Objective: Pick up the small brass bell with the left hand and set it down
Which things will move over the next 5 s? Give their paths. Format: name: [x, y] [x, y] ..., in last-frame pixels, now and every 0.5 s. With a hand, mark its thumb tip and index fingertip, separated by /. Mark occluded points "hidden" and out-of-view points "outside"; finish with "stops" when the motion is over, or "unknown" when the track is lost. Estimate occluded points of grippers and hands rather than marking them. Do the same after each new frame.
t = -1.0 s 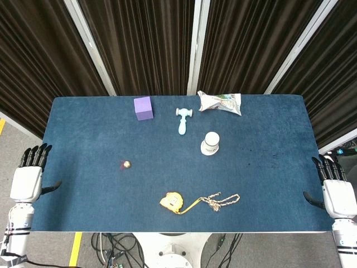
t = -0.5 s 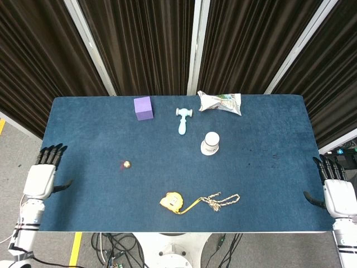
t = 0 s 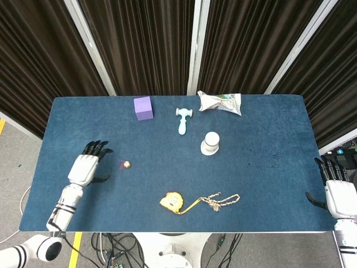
small brass bell: [127, 165] [127, 165] [127, 165] [127, 165] [127, 165] [128, 164] [128, 164] [124, 156] [125, 157] [130, 161] [120, 157]
left robot hand: [110, 175]/[113, 151] [124, 170]/[126, 154] [127, 168]/[129, 158] [127, 166]/[128, 161] [127, 166]/[128, 161] [126, 165]/[127, 161] [126, 164]/[127, 161] [122, 157]/[122, 154] [122, 158]/[123, 155] [127, 162]/[128, 158] [119, 158]/[119, 154]
right robot hand: [306, 193]/[315, 158] [308, 193]/[317, 159] [310, 194]/[318, 159] [311, 195]/[319, 160] stops

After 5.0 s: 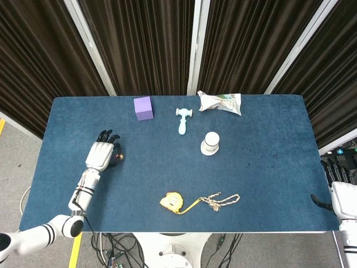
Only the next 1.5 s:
left robot hand: [119, 158]/[119, 154] [118, 159]/[119, 153] [111, 162]/[112, 145] [80, 169]/[76, 140]

